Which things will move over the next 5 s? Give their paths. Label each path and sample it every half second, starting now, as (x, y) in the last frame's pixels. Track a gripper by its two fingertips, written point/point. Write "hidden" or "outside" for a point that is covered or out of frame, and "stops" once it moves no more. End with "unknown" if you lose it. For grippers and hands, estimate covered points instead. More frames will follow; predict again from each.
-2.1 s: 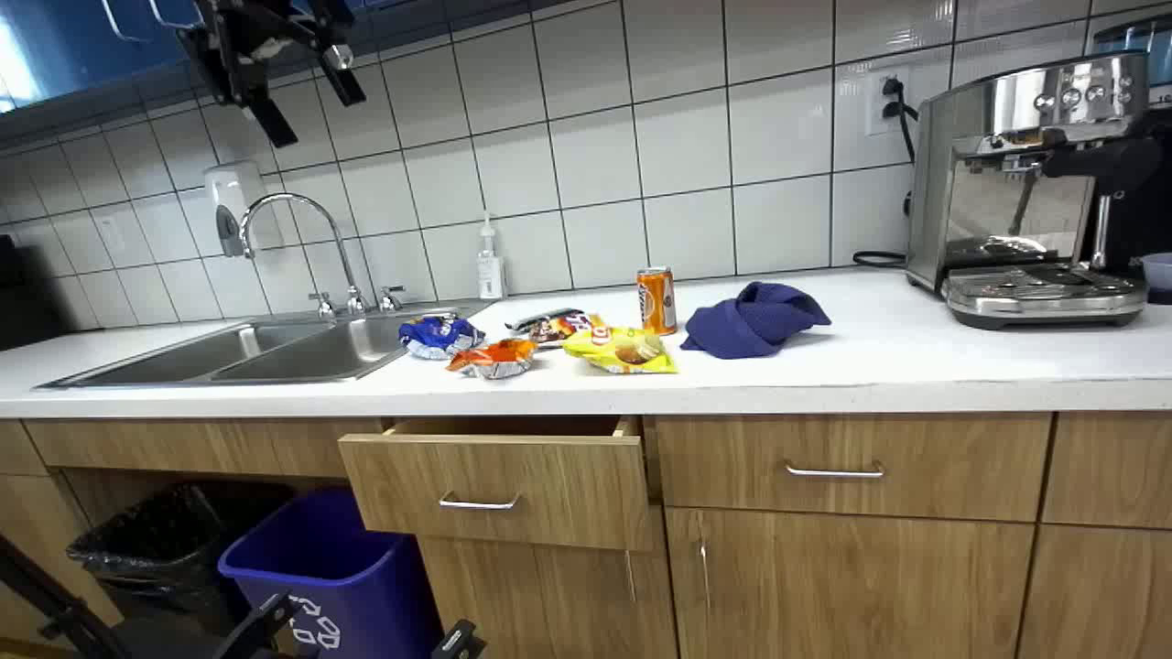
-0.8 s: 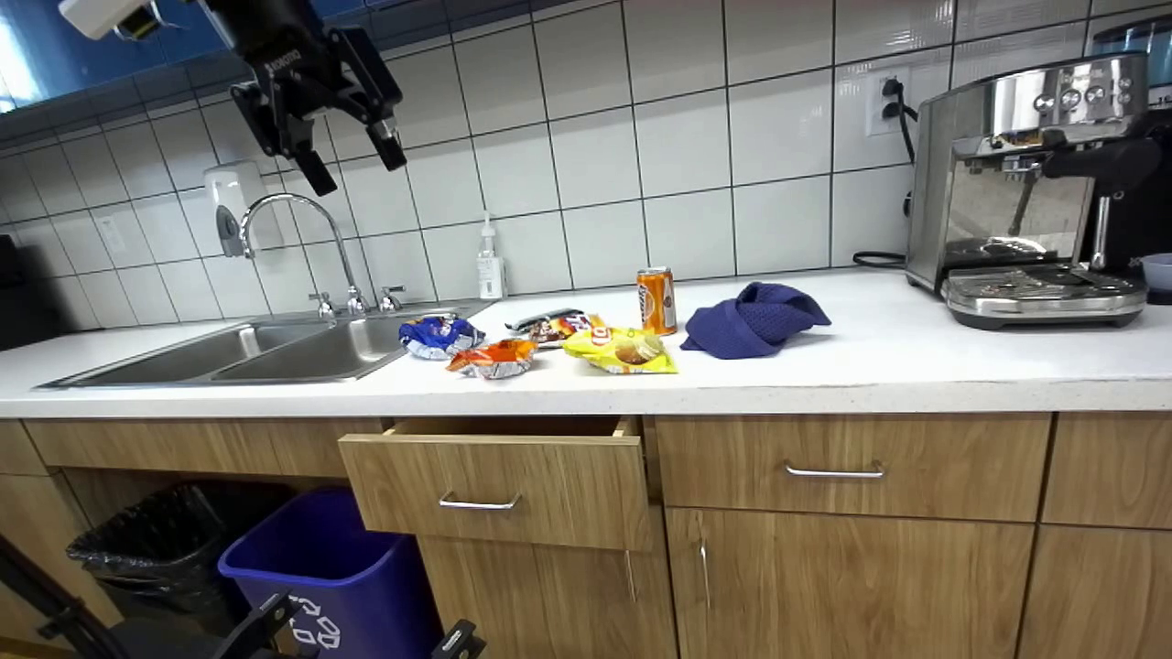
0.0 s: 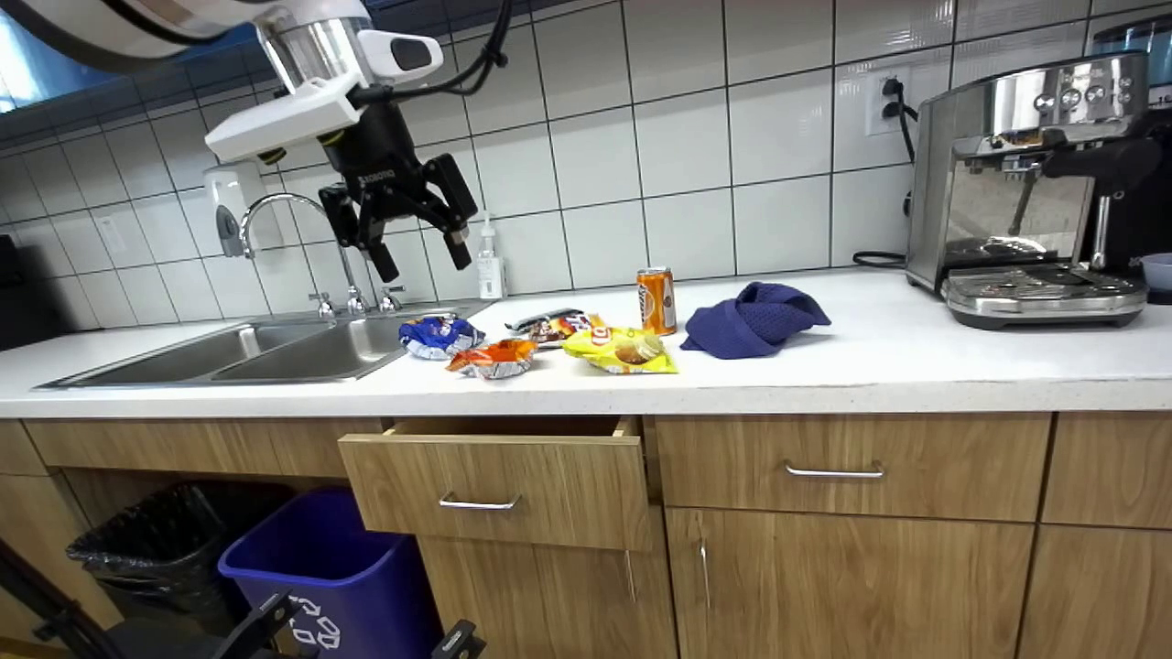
gripper: (465, 264)/(395, 278) (482, 310)/(415, 320) (494, 347)/(430, 355) (507, 371)/(446, 377) (510, 373)/(449, 379) (509, 383)/(448, 388) (515, 412)/(454, 417) (524, 422)/(464, 427) (527, 433)/(468, 438) stops

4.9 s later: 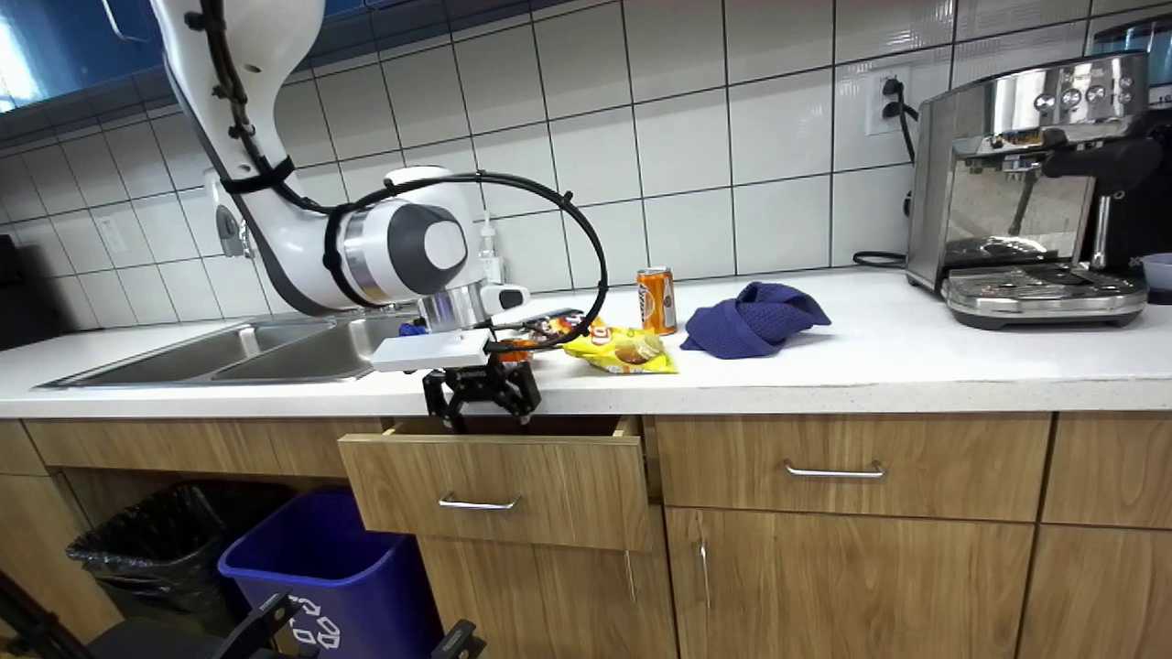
wooden drawer with metal handle: (496, 481) (494, 485) (488, 492) (479, 500) (473, 507) (467, 514) stops
gripper: (523, 439)/(464, 444) (519, 444)/(460, 447) (511, 455)/(452, 456) (501, 468)/(441, 466) (491, 481)/(429, 478) (480, 493)/(419, 487) (476, 498)/(414, 491) (478, 479)/(418, 472) (485, 434)/(428, 429) (508, 387)/(453, 383) (541, 357)/(487, 354)

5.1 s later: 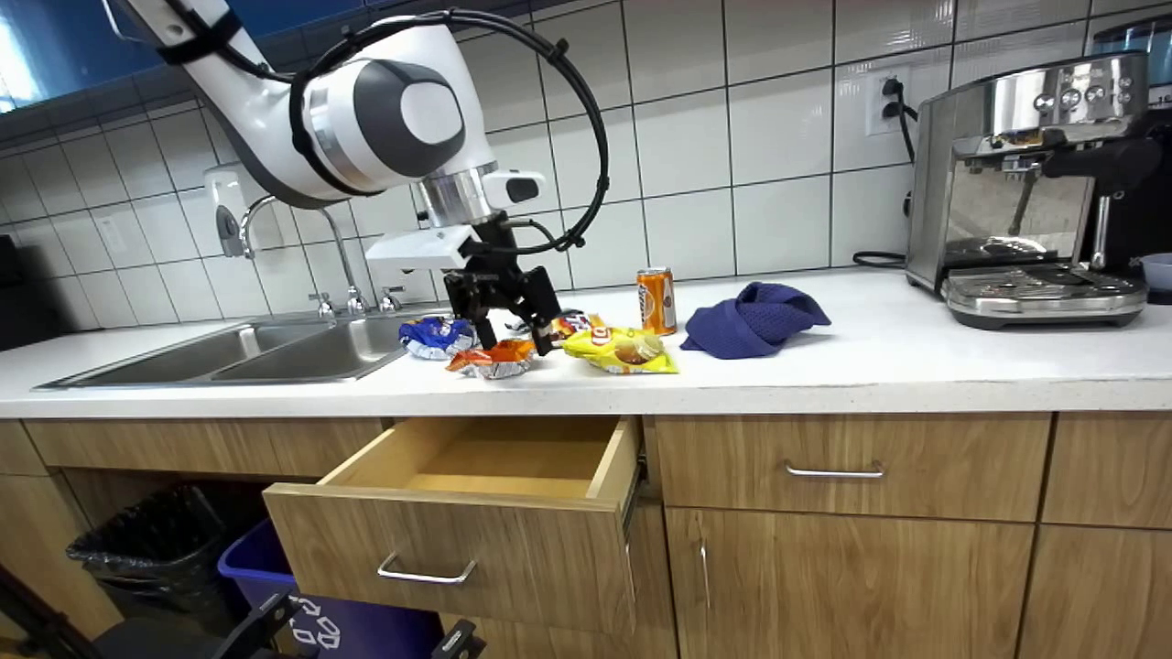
gripper: (546, 352)/(492, 350) (583, 322)/(529, 322) (622, 306)/(568, 306) (653, 303)/(598, 304) (660, 306)/(606, 306) (660, 306)/(606, 306) (660, 306)/(606, 306) (658, 308)/(605, 308) (661, 315)/(609, 312) (670, 321)/(621, 316) (675, 332)/(627, 326)

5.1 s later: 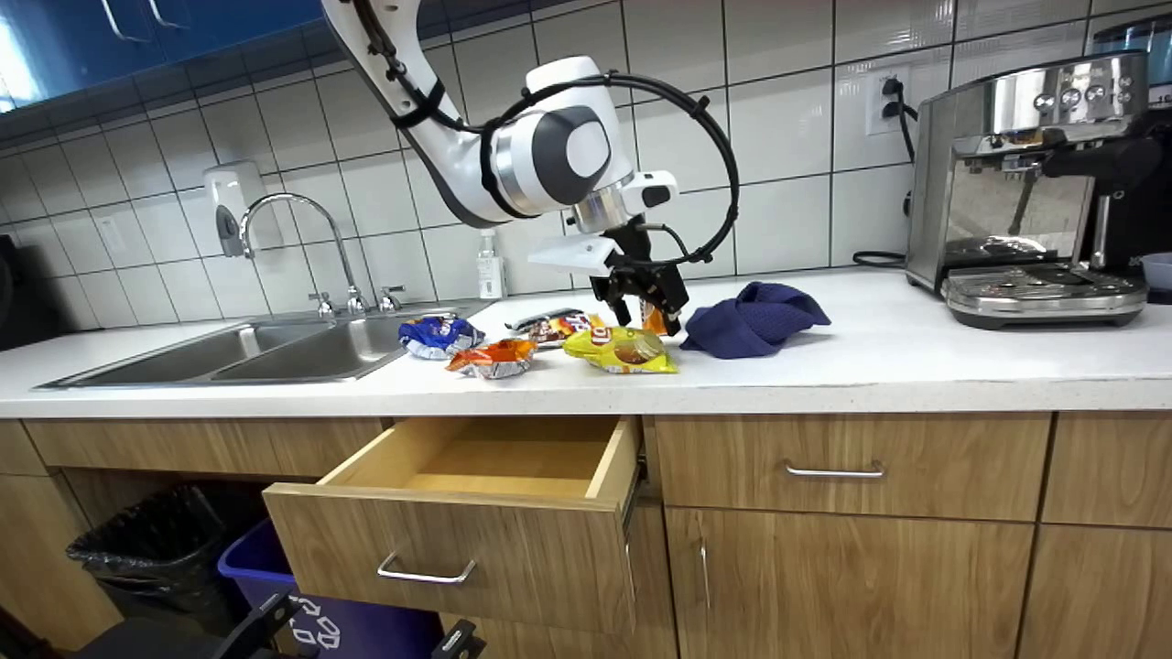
yellow chip bag: (621, 350) (621, 350) (621, 350) (619, 350) (616, 352) (607, 356) (592, 362) (578, 369) (560, 382) (542, 452) (537, 487)
gripper: (675, 334)/(628, 328) (675, 342)/(627, 336) (676, 349)/(627, 344) (670, 357)/(621, 350) (669, 358)/(620, 352) (661, 363)/(610, 357) (651, 367)/(599, 361) (635, 374)/(582, 368) (610, 377)/(555, 372) (592, 369)/(534, 366) (589, 358)/(531, 355)

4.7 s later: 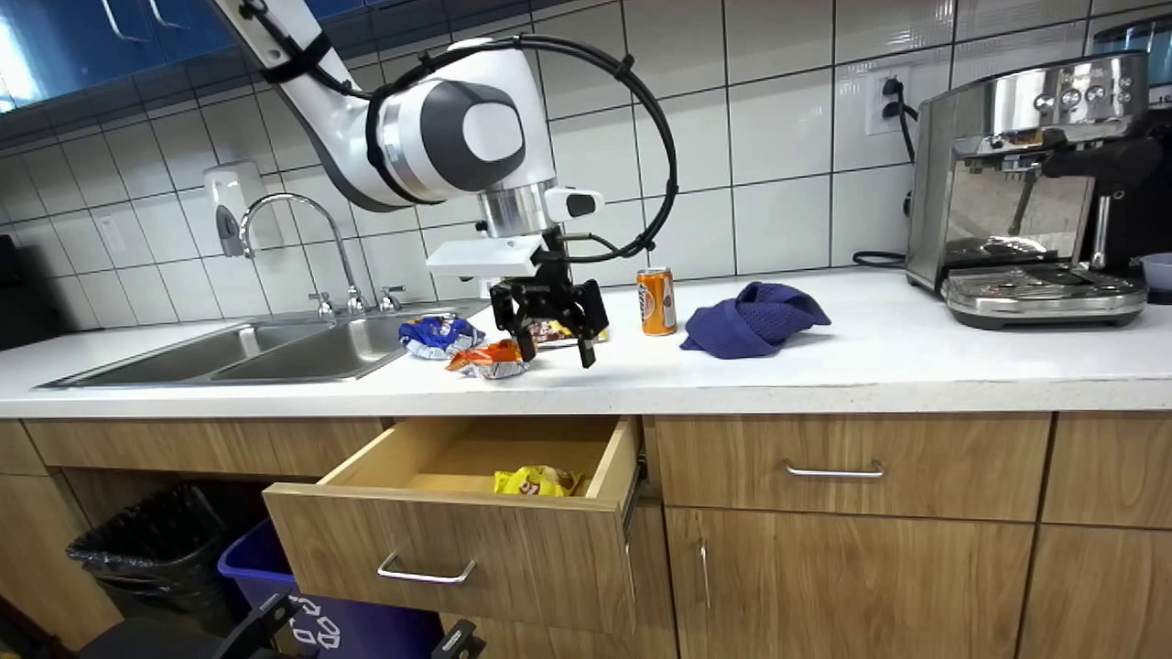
gripper: (589, 365)/(532, 362) (590, 357)/(532, 355) (591, 357)/(533, 354) (591, 357)/(533, 354) (590, 356)/(532, 354) (580, 342)/(524, 340) (565, 332)/(511, 330) (559, 336)/(508, 334) stops

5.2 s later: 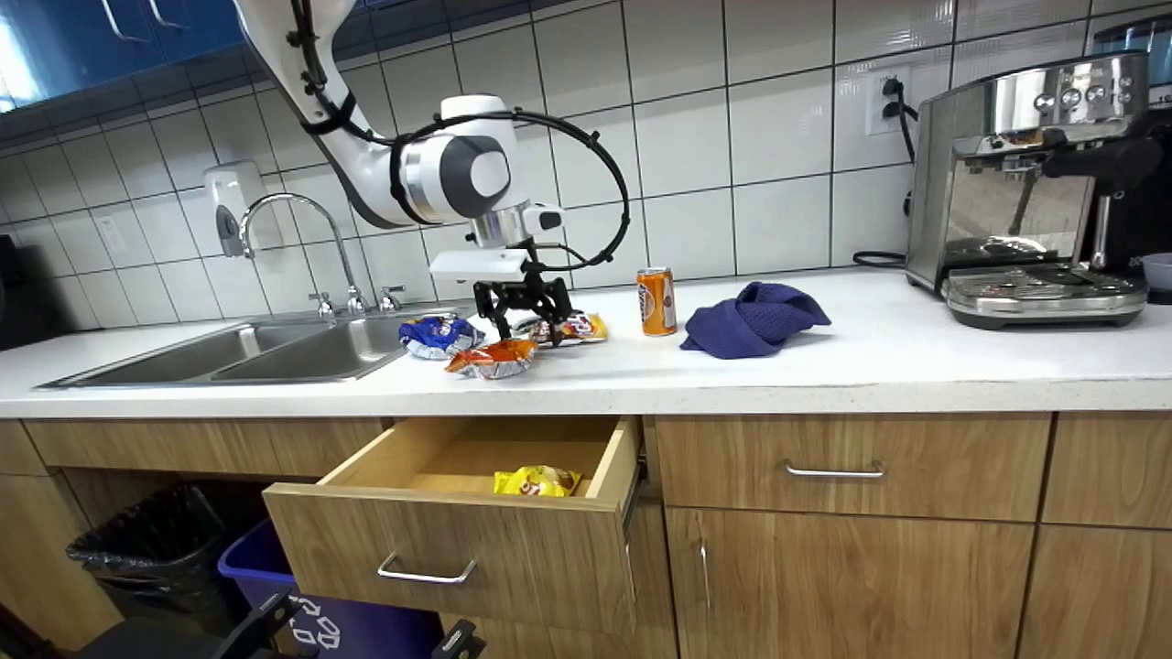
orange snack bag: (493, 359) (493, 357) (483, 357) (477, 363) (472, 370) (462, 377) (460, 390) (461, 431) (458, 458) stops
gripper: (557, 344)/(508, 343) (544, 346)/(496, 345) (536, 354)/(487, 352) (532, 360)/(482, 358) (525, 356)/(472, 355) (516, 363)/(460, 362) (509, 369)/(452, 368) (498, 369)/(437, 370) (488, 374)/(425, 375) stops

